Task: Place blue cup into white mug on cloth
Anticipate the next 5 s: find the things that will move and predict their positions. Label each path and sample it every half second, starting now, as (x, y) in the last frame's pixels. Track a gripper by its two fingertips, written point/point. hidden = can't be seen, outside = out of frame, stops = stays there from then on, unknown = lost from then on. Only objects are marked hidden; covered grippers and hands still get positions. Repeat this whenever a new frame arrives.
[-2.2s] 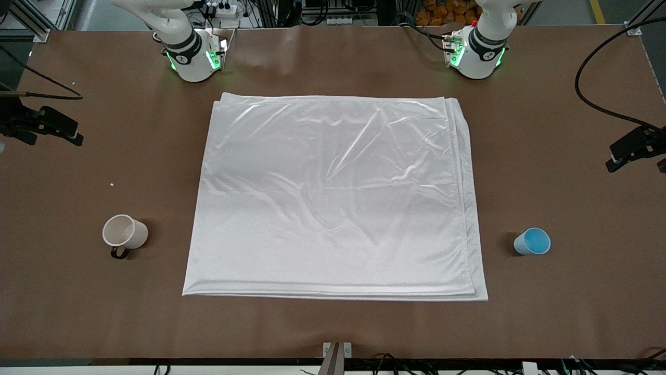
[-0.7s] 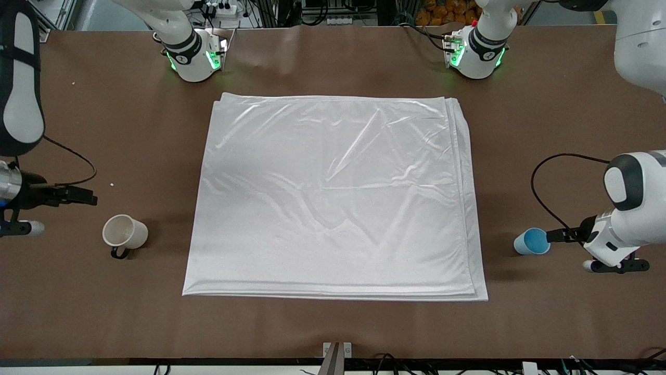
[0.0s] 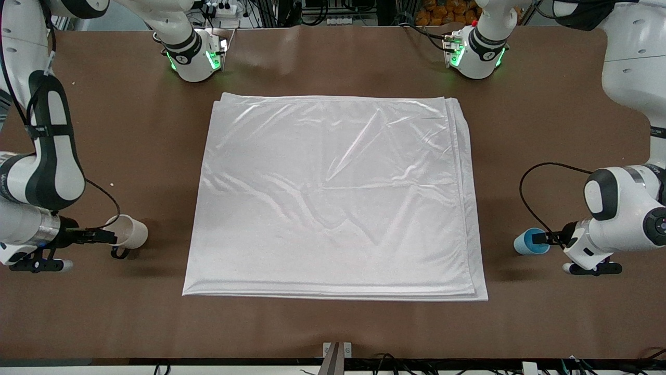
white mug with black handle: (125, 233) (125, 233) (125, 233) (126, 233) (144, 229) (172, 223) (215, 216) (258, 208) (285, 208) (308, 207) (312, 207)
blue cup: (532, 242) (532, 242) (532, 242) (532, 244) (535, 246) (538, 246) (547, 238) (556, 230) (557, 223) (559, 216) (562, 214)
robot's left gripper: (534, 241)/(563, 240) (527, 245)/(551, 244) (531, 246)/(545, 245) (537, 247)/(538, 247) (538, 249)/(539, 249) (545, 247)/(546, 247) (559, 243)/(560, 243) (564, 235)/(566, 235) (566, 226)/(568, 226) (570, 222)/(572, 222) (573, 219)/(575, 219)
robot's right gripper: (84, 240)/(114, 241) (83, 243)/(110, 246) (100, 250)/(124, 255) (117, 252)/(124, 253) (133, 248)/(136, 248) (172, 243)/(175, 243) (235, 228)/(238, 229) (254, 228)/(256, 229) (283, 225)/(285, 227) (298, 224)/(300, 226) (302, 222)/(305, 224)

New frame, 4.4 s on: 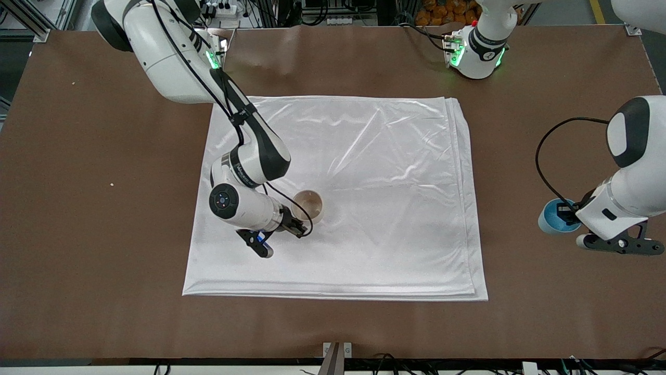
white mug with black handle: (307, 207) (312, 207) (317, 206) stops
blue cup: (559, 217) (561, 215) (562, 213) (545, 211) (486, 200) (394, 179) (329, 173) (320, 187) (322, 199) stops
robot's left gripper: (568, 222)/(570, 222) (572, 220)/(574, 220) (573, 218)/(575, 218) (558, 219)/(560, 219) (508, 211)/(509, 212) (397, 176)/(399, 176) (333, 175)/(335, 175) (331, 190)/(332, 190) (332, 199)/(333, 199) (328, 202)/(341, 203) (340, 205)/(373, 204)
robot's right gripper: (299, 223)/(301, 225) (301, 223)/(303, 225) (310, 222)/(312, 224) (303, 219)/(314, 232) (256, 232)/(277, 249) (183, 248)/(208, 258) (129, 254)/(155, 258) (94, 242)/(124, 246) (58, 185)/(95, 189) (42, 136)/(83, 138) (49, 154)/(93, 155)

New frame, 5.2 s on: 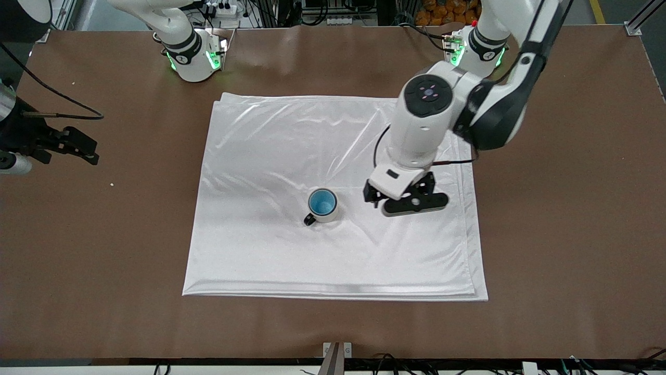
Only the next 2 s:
robot's left gripper: (376, 205)/(412, 200) (494, 197)/(535, 191) (573, 199)/(615, 193) (575, 193)/(618, 187) (581, 178)/(626, 173)
robot's right gripper: (52, 160)/(95, 161) (38, 152)/(83, 153) (41, 152)/(86, 153) (39, 151)/(82, 153) (45, 150)/(89, 152)

